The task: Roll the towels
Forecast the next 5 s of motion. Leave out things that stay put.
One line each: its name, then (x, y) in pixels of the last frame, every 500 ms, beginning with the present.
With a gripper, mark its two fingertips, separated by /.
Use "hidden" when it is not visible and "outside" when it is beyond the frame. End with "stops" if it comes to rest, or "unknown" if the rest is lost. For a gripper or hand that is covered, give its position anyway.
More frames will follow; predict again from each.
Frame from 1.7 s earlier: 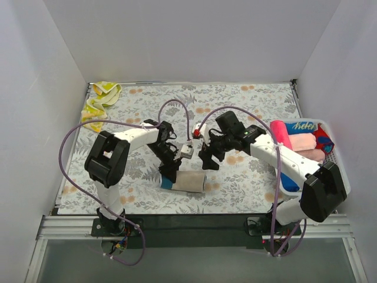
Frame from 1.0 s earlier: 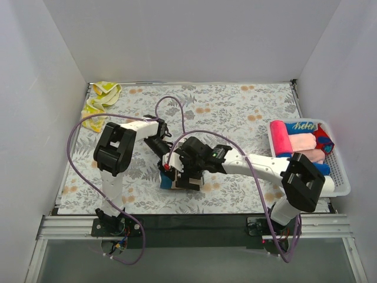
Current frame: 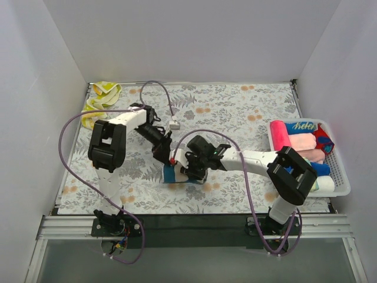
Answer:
beige and teal rolled towel: (184, 174) (227, 141) (273, 120) (324, 143) (333, 159) (337, 153) (328, 162) (329, 162) (329, 165) stops
robot's left gripper: (168, 163)/(175, 161) (163, 121)/(173, 121) (164, 109)/(175, 108) (165, 111)/(175, 109) (165, 112)/(175, 111) (165, 112)/(175, 111) (165, 112)/(175, 111) (163, 112)/(174, 110) (153, 102)/(167, 99) (113, 99)/(128, 97) (95, 113)/(108, 112)
robot's right gripper: (190, 178)/(191, 173) (207, 148)/(209, 145) (276, 125)/(281, 123) (333, 159)/(340, 158) (335, 175)/(341, 175) (342, 164)/(349, 163) (324, 172)/(330, 171) (324, 163)/(343, 160) (305, 138)/(329, 131) (272, 144)/(290, 133) (275, 116)/(295, 105)

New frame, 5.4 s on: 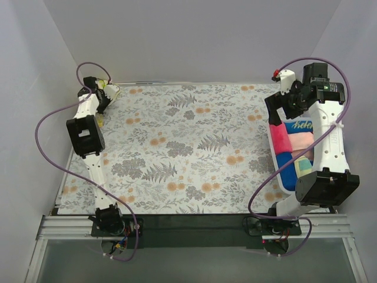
yellow crocodile-print towel: (101, 103) (152, 140) (151, 157) (151, 160) (151, 160) (156, 163) (162, 165) (168, 168) stops
robot's left gripper: (108, 113)/(108, 113) (163, 159)/(163, 159) (140, 179)/(141, 180) (127, 165)/(135, 167) (128, 169)/(136, 170) (129, 170)/(135, 171) (131, 168)/(135, 169) (133, 185)/(137, 190) (132, 184)/(136, 188) (132, 184)/(136, 188) (138, 197)/(139, 200)
robot's right gripper: (270, 121)/(288, 112) (260, 124)/(275, 116) (229, 136)/(237, 127) (190, 127)/(197, 118) (172, 141)/(177, 131) (192, 143)/(192, 143) (208, 173)/(212, 169) (199, 145)/(203, 140) (190, 145)/(195, 140) (189, 145)/(190, 143) (196, 143)/(196, 143)

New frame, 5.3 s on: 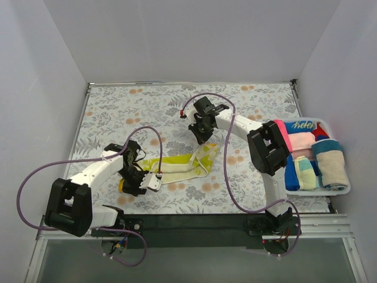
yellow crocodile-print towel: (171, 169) (171, 169) (174, 168) (176, 161) (173, 136) (177, 142) (180, 155) (180, 158) (180, 158) (176, 157) (174, 157)
robot's left gripper: (137, 195)/(139, 200) (138, 194)/(139, 197) (142, 186)/(142, 188) (142, 191)/(142, 191) (124, 125)/(124, 125) (125, 133)/(125, 133) (130, 136)/(130, 136) (122, 123)/(125, 122) (142, 138)/(144, 138) (138, 140)/(139, 140) (136, 135)/(139, 134)
robot's right gripper: (199, 143)/(199, 143) (200, 144)/(200, 144) (207, 138)/(207, 138) (211, 137)/(211, 137) (227, 107)/(227, 107) (238, 119)/(238, 119) (232, 125)/(232, 125) (228, 123)/(233, 120) (226, 155)/(226, 155) (226, 168)/(227, 168) (223, 158)/(224, 156)

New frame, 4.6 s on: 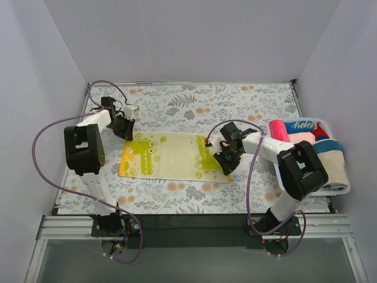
robot's left gripper: (135, 139)/(136, 139) (135, 130)/(138, 130) (136, 147)/(139, 147) (135, 161)/(137, 161) (133, 170)/(134, 170) (131, 175)/(132, 175) (129, 175)/(129, 175) (128, 179)/(128, 179) (125, 172)/(127, 172) (127, 134)/(131, 134) (128, 135)/(132, 134)
robot's right gripper: (225, 174)/(225, 173) (221, 143)/(222, 141) (222, 143)/(222, 143) (219, 136)/(224, 133) (223, 163)/(225, 161) (226, 170)/(227, 169) (230, 169)/(230, 168) (226, 174)/(227, 173) (226, 182)/(229, 175) (223, 127)/(226, 123) (224, 134)/(228, 131)

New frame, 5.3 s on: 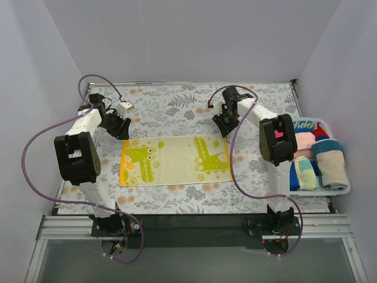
yellow crocodile-print towel: (176, 160) (176, 160) (176, 160) (176, 160) (177, 154) (179, 153) (180, 160) (181, 163) stops
robot's left gripper: (128, 138)/(133, 137) (127, 138)/(132, 137) (128, 138)/(132, 137) (129, 141)/(131, 140) (131, 137)/(131, 137) (129, 132)/(129, 132) (128, 158)/(128, 158) (129, 175)/(129, 175) (129, 173)/(129, 173) (128, 173)/(128, 173) (126, 167)/(130, 168)
robot's right gripper: (223, 136)/(227, 133) (220, 136)/(223, 134) (222, 135)/(222, 135) (222, 135)/(222, 135) (225, 132)/(225, 132) (228, 126)/(228, 126) (233, 147)/(233, 147) (233, 161)/(233, 161) (233, 161)/(233, 161) (233, 163)/(233, 163) (230, 159)/(233, 154)

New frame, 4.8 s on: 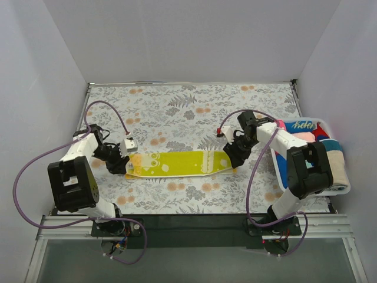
yellow crocodile-print towel: (180, 164) (180, 164) (180, 164) (178, 162) (177, 161) (177, 159) (176, 157) stops
robot's left gripper: (126, 173)/(130, 174) (130, 165)/(132, 166) (131, 176)/(132, 176) (130, 158)/(131, 158) (134, 151)/(134, 151) (130, 151)/(131, 150) (123, 139)/(129, 137) (121, 141)/(128, 140) (121, 141)/(127, 139) (121, 142)/(128, 140) (120, 139)/(135, 135)
robot's right gripper: (232, 166)/(235, 161) (227, 162)/(229, 160) (230, 165)/(232, 162) (226, 167)/(228, 165) (226, 158)/(226, 157) (224, 147)/(225, 146) (228, 151)/(235, 147) (225, 153)/(231, 151) (225, 153)/(225, 153) (237, 149)/(237, 149) (211, 148)/(211, 148)

